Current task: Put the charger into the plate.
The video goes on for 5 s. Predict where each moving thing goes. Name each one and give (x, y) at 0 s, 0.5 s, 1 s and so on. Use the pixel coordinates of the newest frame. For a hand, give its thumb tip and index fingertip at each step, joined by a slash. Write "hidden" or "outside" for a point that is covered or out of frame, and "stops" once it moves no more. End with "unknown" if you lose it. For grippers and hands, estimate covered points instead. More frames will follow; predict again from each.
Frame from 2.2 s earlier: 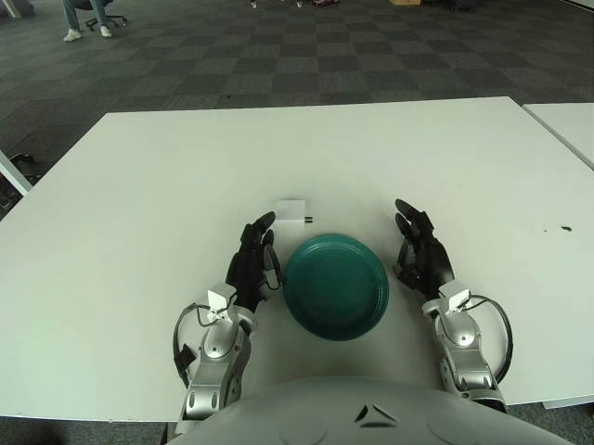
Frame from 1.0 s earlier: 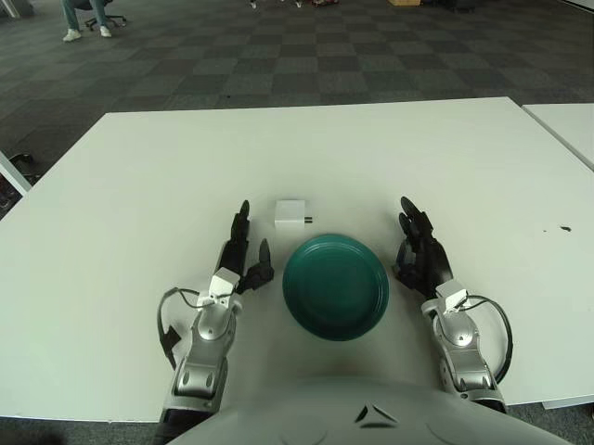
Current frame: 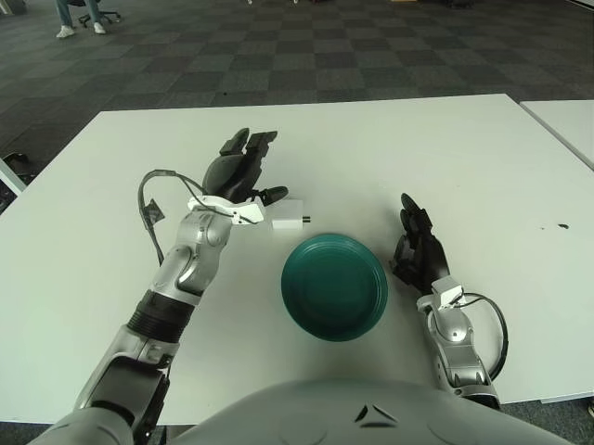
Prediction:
left robot hand: (288, 190)/(277, 133) (299, 211)/(301, 159) (306, 231)/(314, 182) (310, 237)/(318, 193) (310, 240)/(317, 196) (305, 240)/(312, 195) (302, 236)/(308, 193) (300, 230)/(304, 187) (299, 223)/(300, 180) (295, 224)/(294, 182) (288, 227)/(287, 189)

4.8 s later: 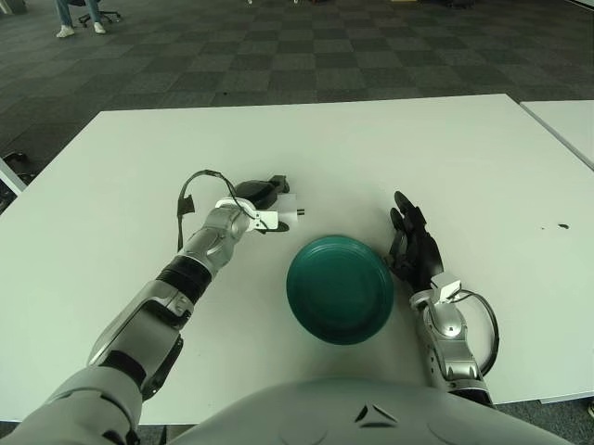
white charger: (283, 209) (283, 207) (282, 206) (282, 205) (287, 196) (293, 186) (298, 177) (324, 205) (348, 235) (359, 272) (351, 294)
left robot hand: (289, 228)/(288, 189) (287, 225)/(286, 188) (285, 223)/(285, 187) (283, 220)/(284, 185) (287, 212)/(291, 177) (292, 204)/(298, 168) (296, 197)/(305, 159) (318, 226)/(335, 185) (338, 259)/(363, 213) (346, 297)/(376, 248) (339, 315)/(372, 271)
right robot hand: (399, 231)/(397, 191) (399, 231)/(396, 191) (400, 231)/(395, 191) (400, 232)/(394, 191) (402, 231)/(395, 191) (403, 231)/(395, 190) (405, 230)/(395, 190) (407, 228)/(398, 190) (408, 228)/(399, 192) (407, 231)/(390, 199) (399, 235)/(385, 208)

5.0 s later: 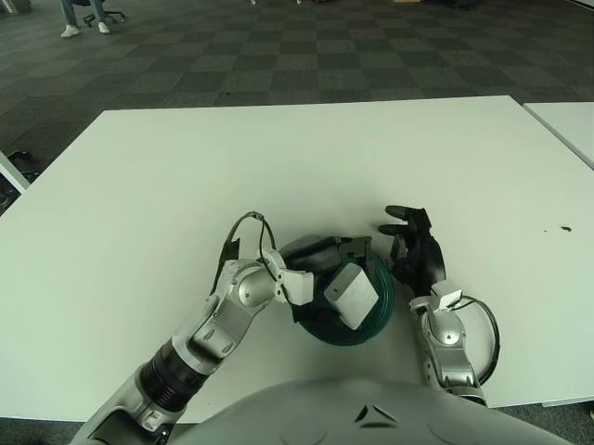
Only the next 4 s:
white charger: (351, 296) (347, 288) (343, 283) (345, 283) (349, 285) (354, 287) stops
left robot hand: (339, 316)/(372, 273) (328, 305)/(368, 270) (321, 299)/(363, 265) (324, 299)/(364, 253) (329, 300)/(369, 238) (333, 300)/(370, 223) (312, 277)/(329, 216) (291, 255)/(287, 210) (276, 238)/(257, 205)
right robot hand: (398, 235)/(385, 209) (395, 240)/(379, 215) (394, 241)/(376, 218) (393, 240)/(379, 212) (391, 239)/(383, 202) (389, 237)/(387, 194) (396, 233)/(390, 192) (402, 229)/(393, 190) (407, 226)/(395, 189)

